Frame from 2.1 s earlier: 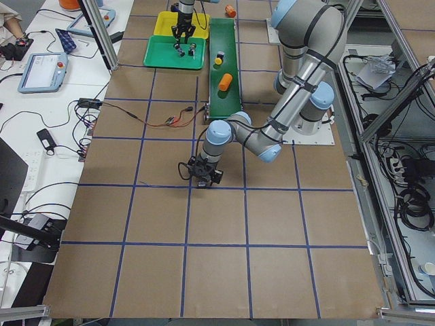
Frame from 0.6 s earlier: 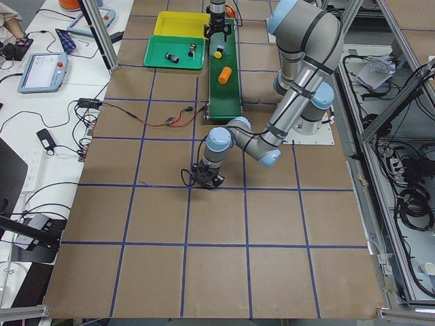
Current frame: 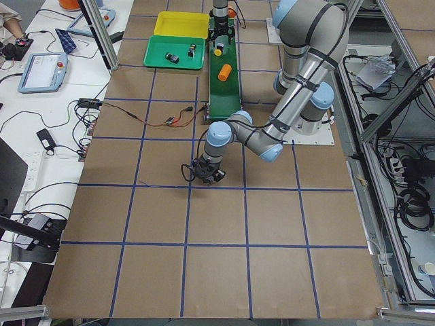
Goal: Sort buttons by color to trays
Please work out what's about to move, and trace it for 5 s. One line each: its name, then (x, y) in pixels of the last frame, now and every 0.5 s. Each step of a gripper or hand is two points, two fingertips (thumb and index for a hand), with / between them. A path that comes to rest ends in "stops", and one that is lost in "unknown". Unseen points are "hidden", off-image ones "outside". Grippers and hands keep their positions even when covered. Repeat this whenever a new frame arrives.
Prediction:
yellow push button: (219, 49) (220, 47) (217, 44) (208, 39) (198, 33) (191, 29) stops
yellow push button: (207, 178) (211, 159) (214, 140) (219, 124) (223, 108) (227, 95) (226, 89) (226, 84) (226, 81) (225, 78) (225, 76)
orange cylinder: (224, 72) (224, 70) (224, 69) hidden hidden hidden hidden (224, 56) (224, 54) (224, 52) (224, 50)
person's hand: (26, 38)/(22, 42) (26, 38)/(22, 42) (26, 38)/(22, 42) (26, 38)/(22, 42) (26, 38)/(22, 42) (25, 39)/(21, 43) (20, 41)/(17, 45) (15, 43)/(12, 47) stops
robot's left gripper: (210, 183)/(201, 178) (212, 170)/(203, 166) (217, 143)/(207, 139) (221, 113)/(213, 109) (229, 96)/(221, 93) (234, 94)/(219, 90) (224, 83)/(207, 77) (222, 67)/(206, 59) (219, 65)/(212, 51) (212, 63)/(210, 50) (210, 58)/(208, 45)
robot's right gripper: (215, 48)/(229, 45) (216, 49)/(228, 46) (215, 44)/(221, 43) (203, 25)/(209, 24) (191, 22)/(196, 20) (185, 20)/(196, 17) (195, 8)/(207, 4) (213, 0)/outside outside stops

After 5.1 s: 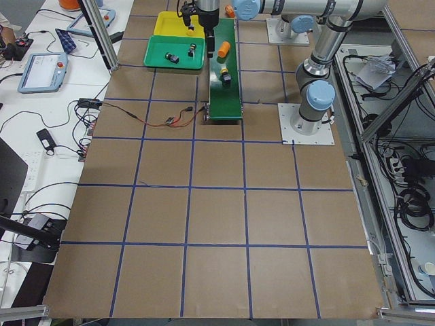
yellow push button: (225, 75) (225, 73) (224, 71) (224, 68) (224, 66) (224, 64) (224, 62) (224, 60) (224, 58) (224, 56) (224, 54)
orange cylinder: (224, 50) (224, 47) (224, 45) (224, 43) (224, 41) (223, 39) (223, 37) (223, 35) (223, 33) stops
robot's left gripper: (210, 58)/(208, 44) (210, 58)/(206, 44) (209, 55)/(205, 41) (202, 54)/(198, 40) (202, 48)/(199, 35) stops
robot's right gripper: outside outside outside (221, 3)/outside (223, 5)/outside (224, 7)/(236, 0) (224, 7)/(237, 1) (224, 8)/(237, 2) (226, 12)/(239, 6) (228, 19)/(242, 13) (226, 26)/(240, 21)

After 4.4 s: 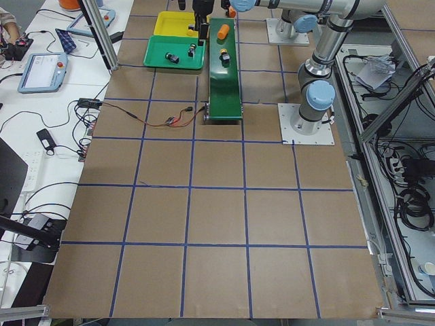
yellow push button: (224, 56) (224, 54) (224, 52) (224, 50) (224, 48) (225, 46) (225, 44) (217, 34) (206, 26) (192, 24) (186, 26)
orange cylinder: (223, 32) (223, 30) (223, 29) (223, 27) (223, 26) hidden hidden hidden (223, 17) stops
robot's right gripper: (228, 17)/(242, 11) (227, 23)/(241, 18) (222, 34)/(236, 29) (219, 43)/(233, 39) (221, 47)/(234, 42) (221, 50)/(235, 44) (223, 50)/(232, 47) (217, 43)/(224, 41) (199, 29)/(205, 27) (188, 27)/(193, 24) (183, 29)/(188, 27)

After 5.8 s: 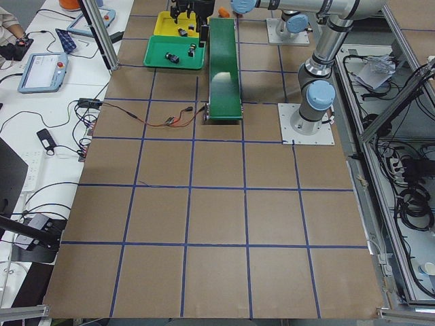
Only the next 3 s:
robot's right gripper: (176, 25)/(188, 21) (194, 10)/(204, 2) (219, 0)/outside outside outside stops

